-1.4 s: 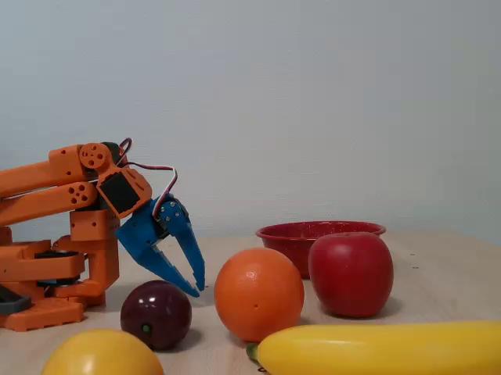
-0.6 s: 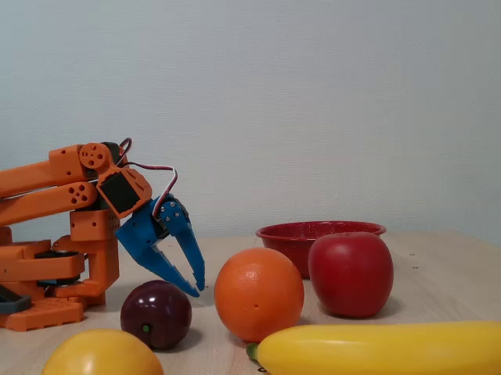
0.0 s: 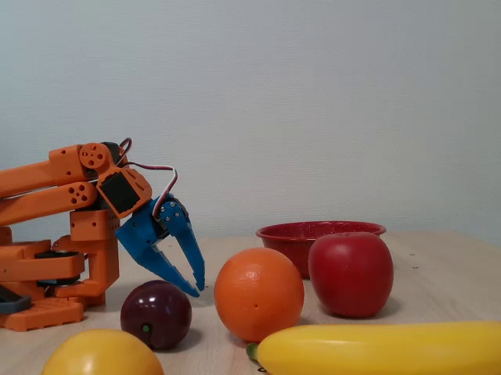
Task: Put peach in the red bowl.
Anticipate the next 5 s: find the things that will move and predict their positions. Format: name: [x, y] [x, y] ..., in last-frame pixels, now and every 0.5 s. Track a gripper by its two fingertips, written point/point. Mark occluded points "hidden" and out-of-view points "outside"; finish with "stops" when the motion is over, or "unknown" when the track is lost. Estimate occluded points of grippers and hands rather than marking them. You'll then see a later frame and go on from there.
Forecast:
gripper: [190, 315]/[190, 315] [190, 315]/[190, 315] [190, 315]/[190, 315] [190, 315]/[190, 315] [190, 315]/[190, 315] [192, 312]/[192, 312] [186, 305]/[186, 305] [202, 259]/[202, 259] [210, 212]/[210, 212] [224, 198]/[224, 198] [209, 198]/[209, 198]

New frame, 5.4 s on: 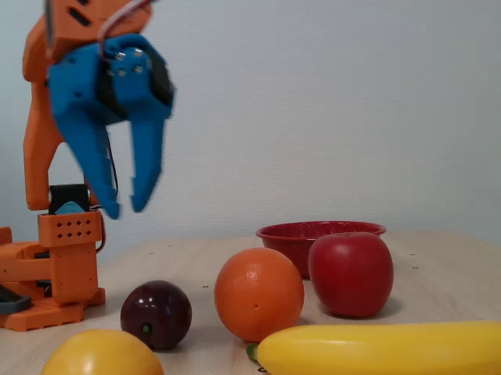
gripper: [124, 219]/[136, 216] [48, 250]/[109, 243] [17, 304]/[125, 299] [15, 339]/[141, 332] outside/[130, 354] outside outside outside outside outside outside

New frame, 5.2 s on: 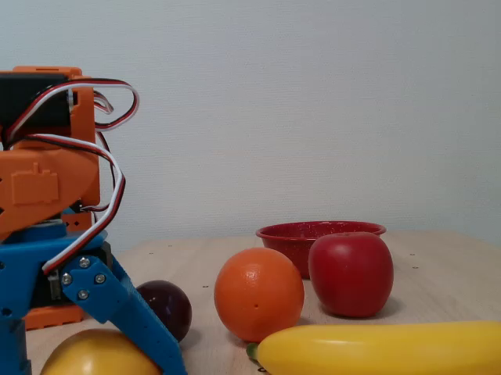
yellow-orange peach: [102, 373] [102, 373] [100, 366] [120, 297] [209, 209] [235, 150] [264, 148] [293, 147] [320, 180] [319, 195] [312, 223]
gripper: outside outside outside [47, 351]/[175, 339] [161, 249]/[276, 232] [184, 185]/[280, 166] [174, 189]/[263, 172] [271, 178]/[332, 154] [308, 203]/[345, 182] [314, 213]/[339, 192] [306, 241]/[327, 225]

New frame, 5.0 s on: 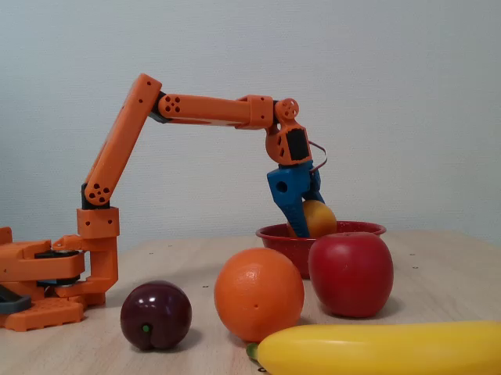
yellow-orange peach: [312, 223] [310, 231] [309, 238] [308, 244] stops
gripper: [306, 241]/[327, 225] [301, 249]/[320, 234] [303, 237]/[318, 224] [309, 203]/[310, 202] [294, 181]/[294, 181] [241, 184]/[241, 184] [192, 202]/[192, 202] [214, 252]/[214, 252] [198, 300]/[198, 300] [197, 309]/[197, 309] [197, 309]/[197, 309]

